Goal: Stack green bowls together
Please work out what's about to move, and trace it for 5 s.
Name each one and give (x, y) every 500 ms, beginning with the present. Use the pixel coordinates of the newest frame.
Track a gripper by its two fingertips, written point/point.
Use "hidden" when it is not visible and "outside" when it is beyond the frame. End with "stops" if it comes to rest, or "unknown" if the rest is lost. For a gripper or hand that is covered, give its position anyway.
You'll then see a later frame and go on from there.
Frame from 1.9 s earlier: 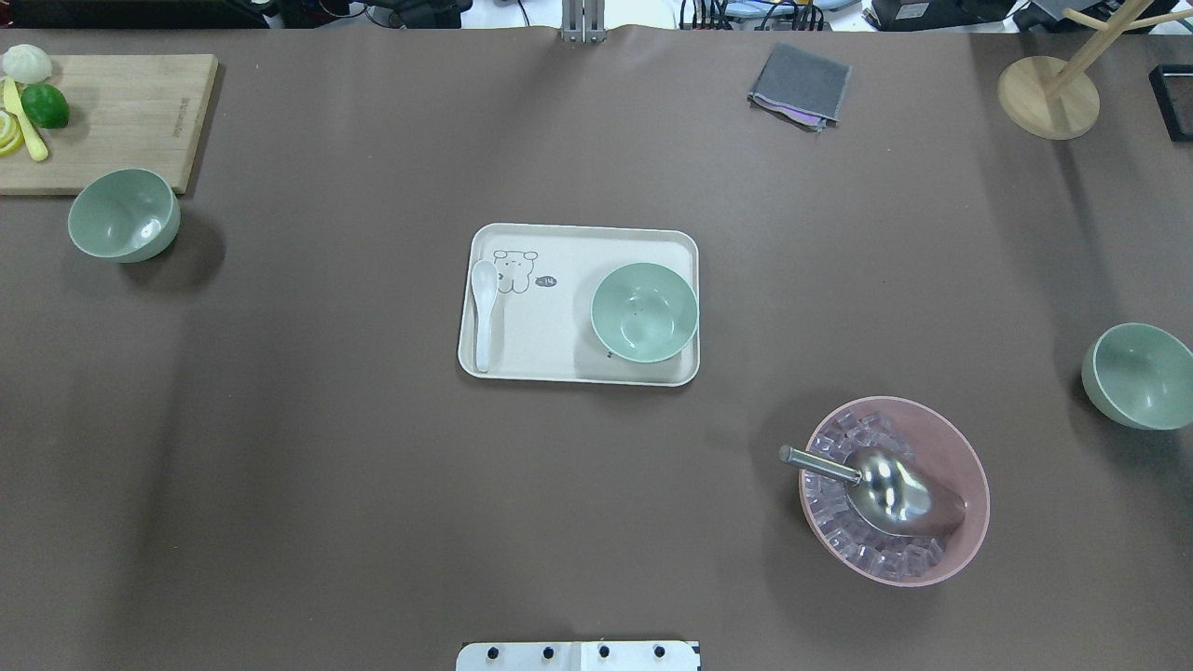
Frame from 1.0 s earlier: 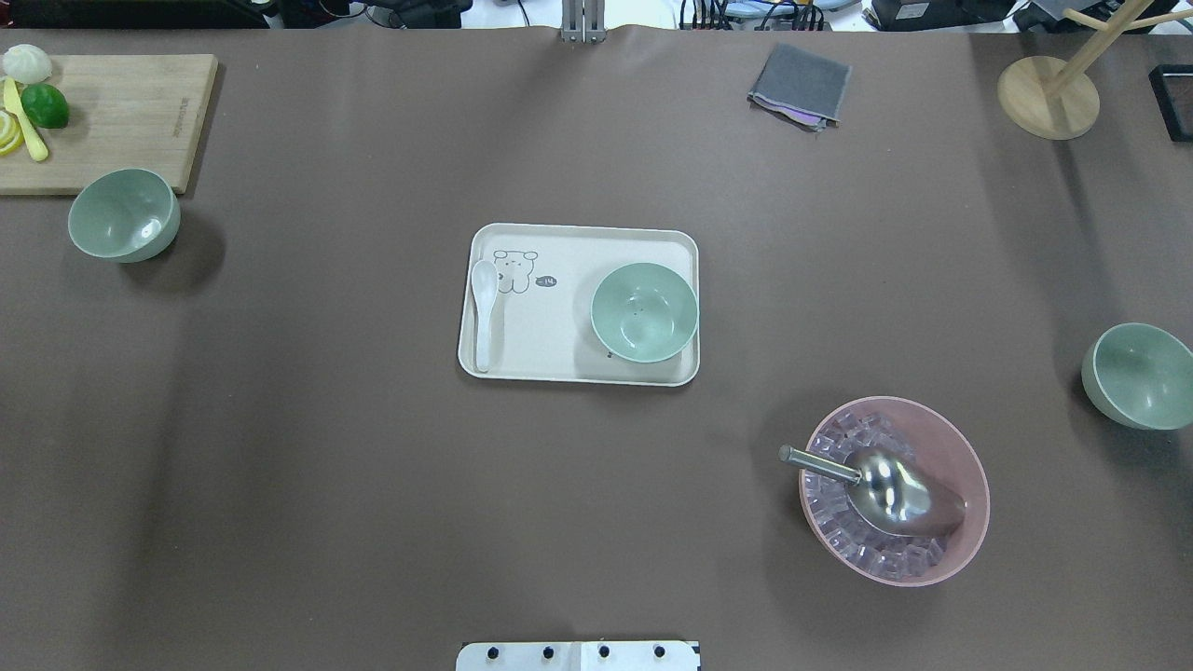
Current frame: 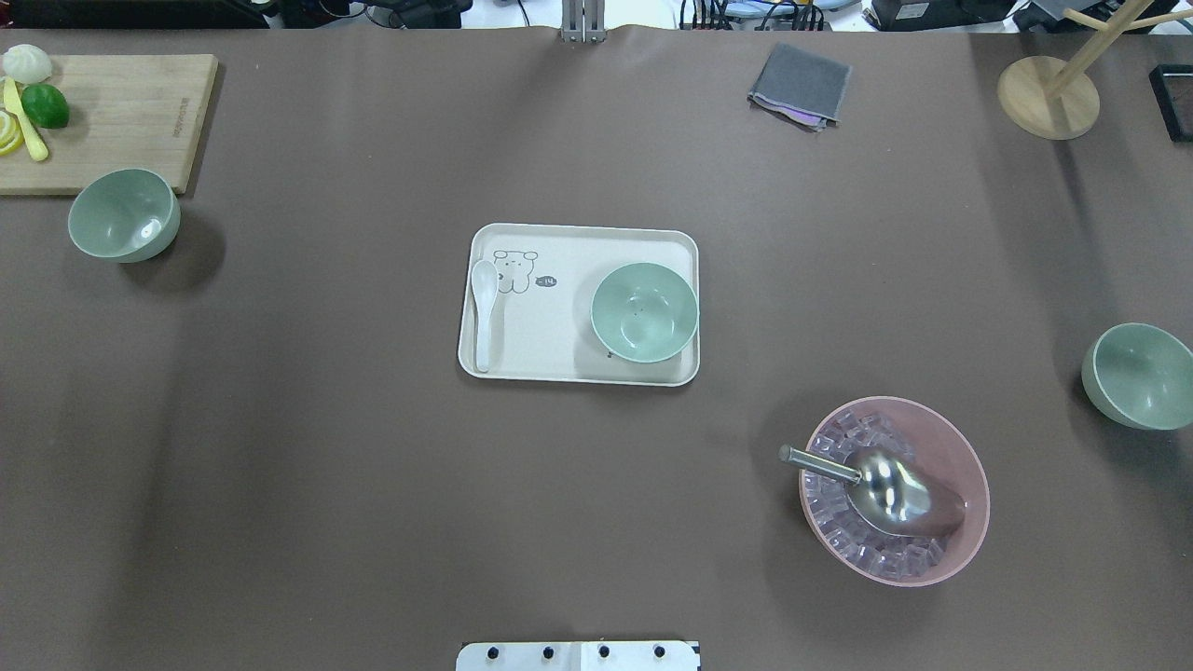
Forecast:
green bowl: (123, 214) (123, 214) (123, 214) (123, 214) (123, 214) (123, 214) (123, 214) (124, 218) (126, 227) (148, 208) (193, 160)
robot's left gripper: outside outside outside outside outside outside/(44, 195) (23, 203)/(84, 210) (56, 213)/(98, 216) (74, 223)/(92, 224) (87, 226)/(90, 226) (122, 176)/(125, 175)

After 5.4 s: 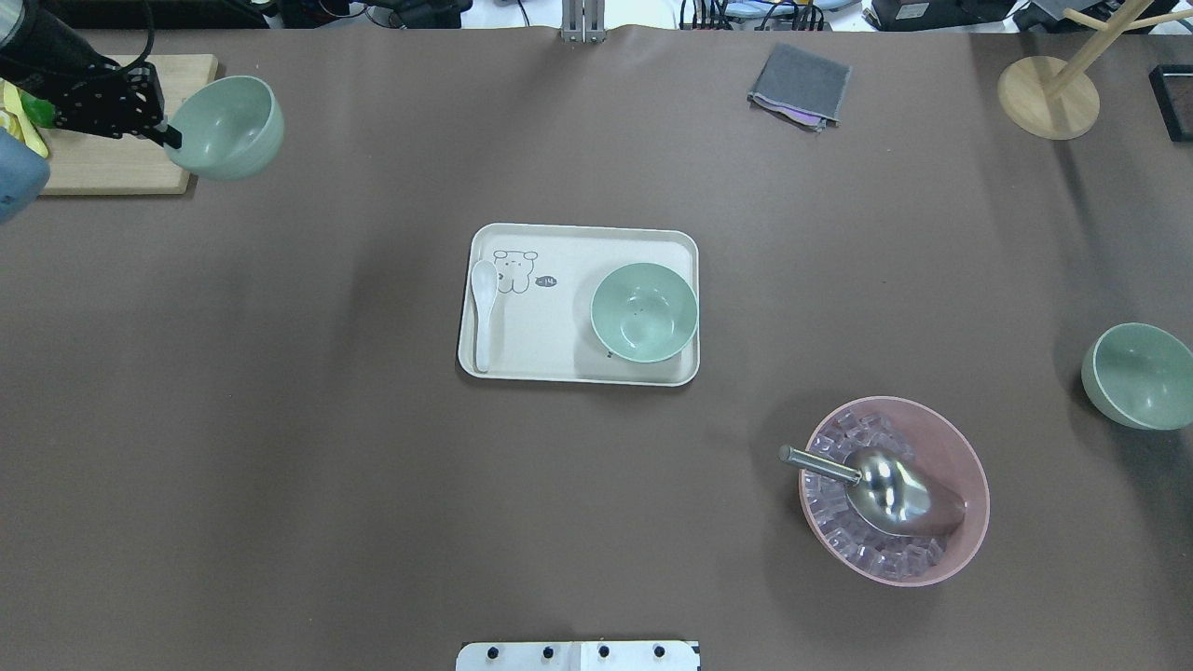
green bowl: (224, 127) (316, 108) (352, 113) (357, 113) (388, 119) (470, 140) (561, 184) (621, 240) (641, 275) (649, 292) (648, 303)
green bowl: (1139, 376) (1139, 376) (1139, 376) (1140, 376) (1138, 378) (1134, 374) (1133, 351) (1125, 338) (1115, 316) (1107, 283) (1103, 258)
robot's left gripper: (178, 144)/(180, 143) (272, 131)/(274, 130) (306, 138)/(308, 136) (308, 137)/(311, 135) (315, 139)/(317, 137) (424, 167)/(427, 165) (514, 209)/(516, 208) (571, 268)/(574, 266) (591, 300)/(594, 298) (596, 313)/(598, 312) (590, 312)/(607, 304)
robot's right gripper: outside outside (1167, 352)/outside (1167, 364)/outside (1183, 370)/(1185, 369) (1170, 372)/(1172, 372) (1166, 352)/(1168, 352) (1159, 342)/(1161, 342) (1148, 323)/(1149, 323) (1139, 282)/(1141, 282) (1139, 265)/(1141, 266)

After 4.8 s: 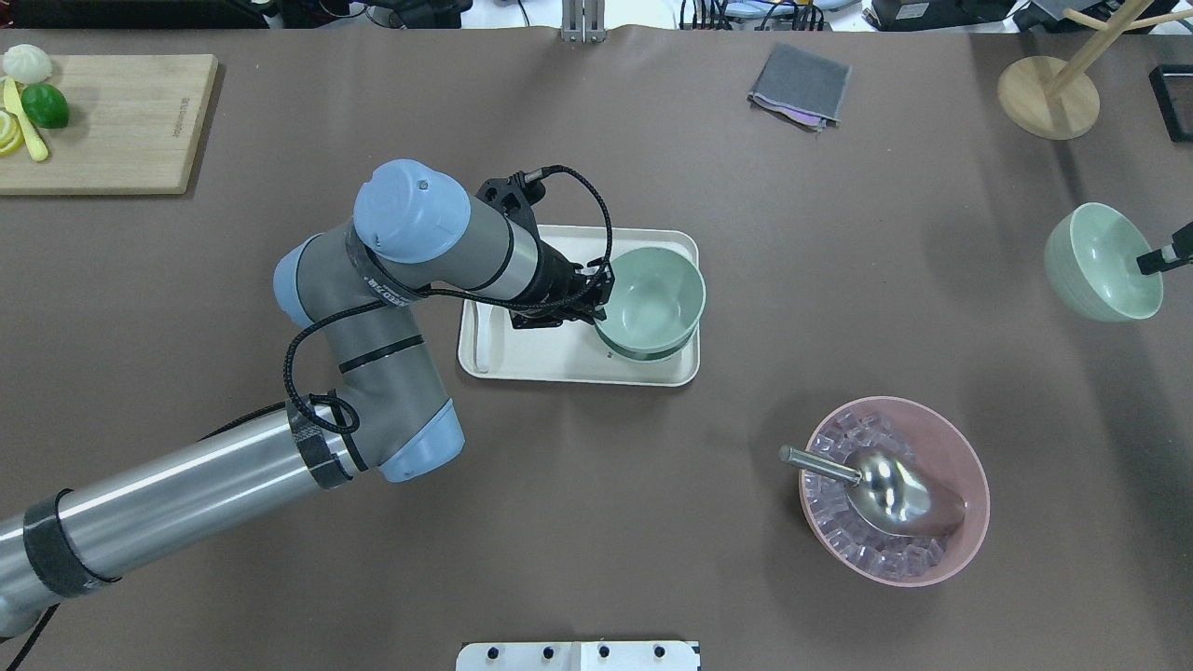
green bowl: (1104, 263) (1095, 243) (1016, 206) (857, 208) (750, 220) (711, 245) (673, 270) (648, 286) (647, 296) stops
robot's left gripper: (595, 313)/(600, 311) (567, 302)/(618, 276) (518, 248)/(576, 214) (443, 211)/(499, 173) (430, 209)/(486, 170) (421, 203)/(477, 164) (277, 152)/(331, 114) (204, 144)/(258, 112) (187, 152)/(242, 121) (99, 136)/(159, 113) outside
robot's right gripper: (1139, 268)/(1140, 268) (1134, 255)/(1135, 255) (1073, 185)/(1074, 185) (895, 175)/(897, 176) (776, 245)/(779, 245) (724, 263)/(726, 263) (704, 272)/(706, 272) (694, 282)/(698, 282) (672, 268)/(711, 266) (734, 182)/(793, 187) (889, 138)/(950, 140)

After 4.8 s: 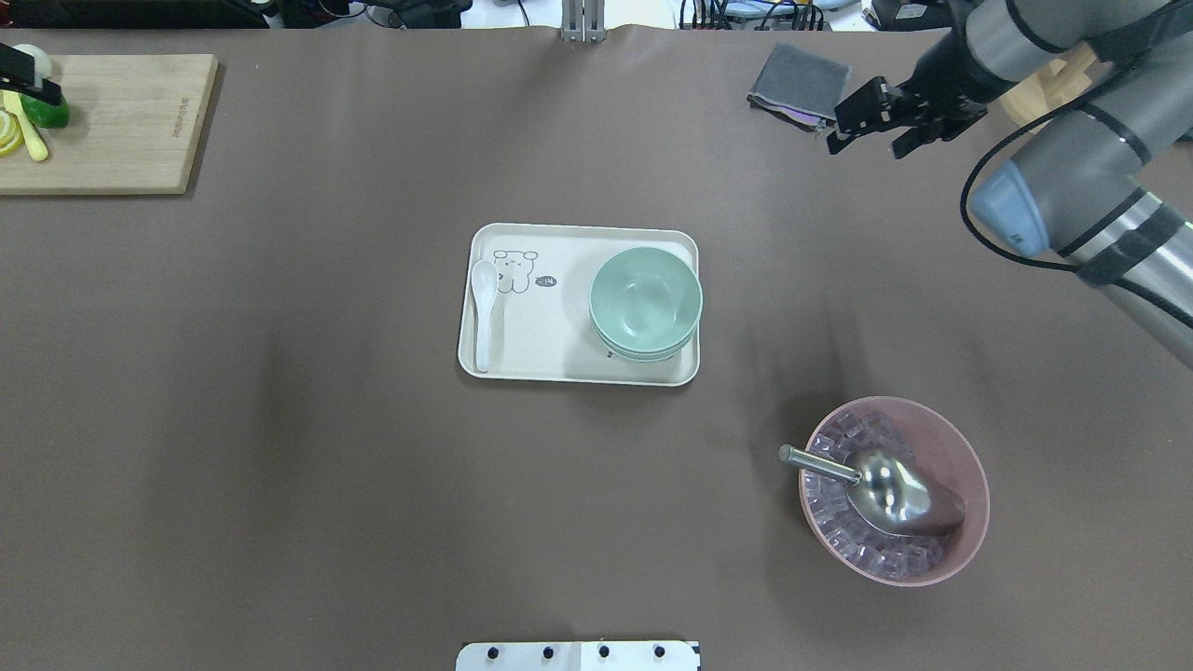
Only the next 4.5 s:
robot's left gripper: outside/(61, 98) outside outside outside outside outside stops
robot's right gripper: (826, 150)/(885, 155) (1003, 151)/(1066, 143) (1156, 220)/outside outside outside outside outside outside outside outside

